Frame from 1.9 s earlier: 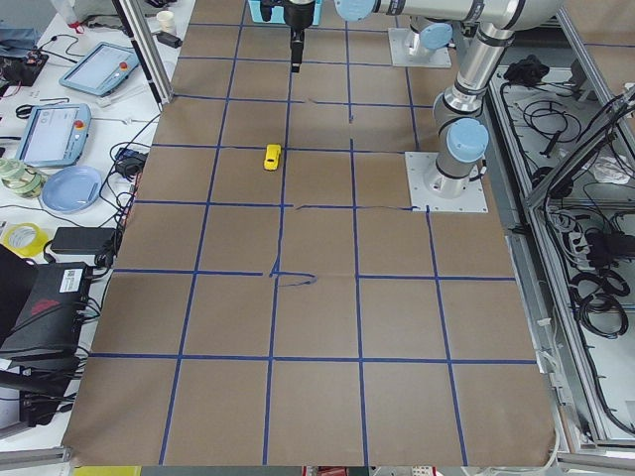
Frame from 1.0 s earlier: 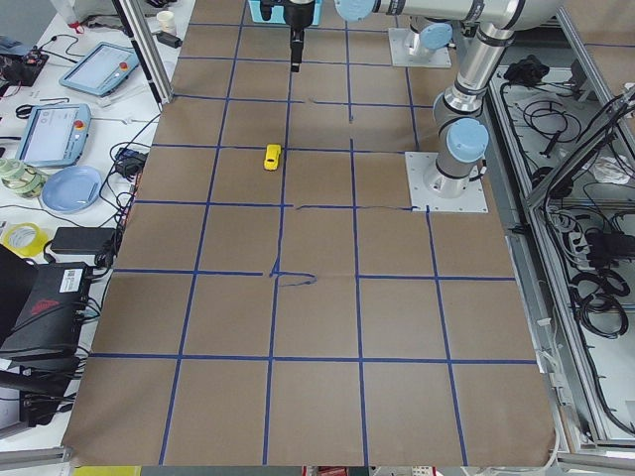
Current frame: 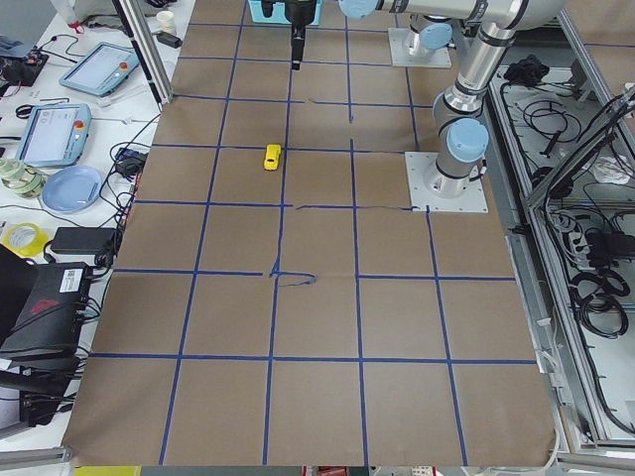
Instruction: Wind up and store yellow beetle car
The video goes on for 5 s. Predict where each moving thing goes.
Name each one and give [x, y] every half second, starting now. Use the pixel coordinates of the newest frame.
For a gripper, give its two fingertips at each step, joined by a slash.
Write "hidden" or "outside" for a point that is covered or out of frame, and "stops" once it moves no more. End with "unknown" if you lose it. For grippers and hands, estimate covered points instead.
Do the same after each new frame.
robot's left gripper: [296, 73]/[296, 52] [296, 74]/[297, 54] [294, 76]/[297, 57] [294, 77]/[297, 58] [294, 78]/[297, 58] [288, 81]/[296, 62] [278, 106]/[295, 90] [267, 121]/[292, 116] [260, 137]/[285, 138] [258, 147]/[282, 149] [260, 152]/[284, 153]
robot's right gripper: [302, 1]/outside outside outside outside outside outside outside outside outside stops

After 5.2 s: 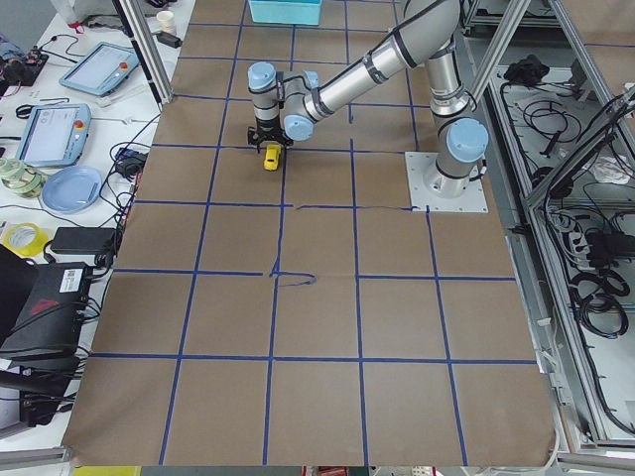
yellow toy beetle car: [272, 157] [272, 157] [272, 161] [271, 167] [268, 182] hidden hidden hidden hidden hidden [272, 32]
robot's left gripper: [262, 153]/[286, 153] [265, 155]/[286, 155] [269, 158]/[280, 159] [267, 169]/[279, 169] [264, 183]/[276, 183] [263, 193]/[276, 193] [258, 193]/[280, 193] [251, 178]/[276, 178] [255, 122]/[281, 116] [270, 83]/[288, 67] [288, 74]/[294, 54]

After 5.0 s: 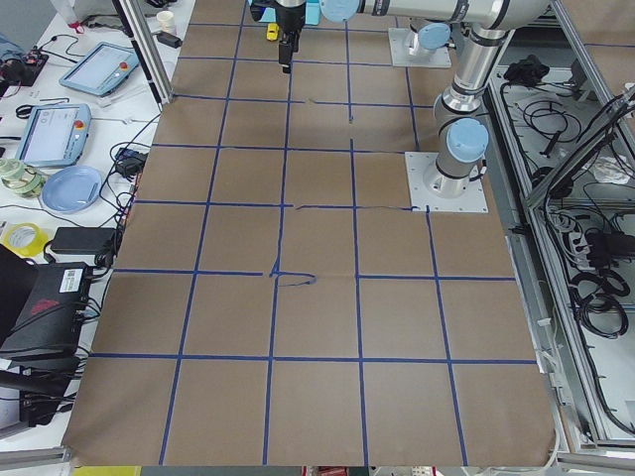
yellow toy beetle car: [272, 32] [272, 32] [272, 32] [272, 32] [272, 32] [270, 28] [268, 21] [266, 14] hidden hidden hidden
robot's right gripper: outside outside [288, 12]/[275, 1] [291, 23]/[274, 17] [287, 29]/[269, 23] [285, 34]/[268, 28] [282, 37]/[270, 33] [276, 24]/[266, 21] outside outside outside

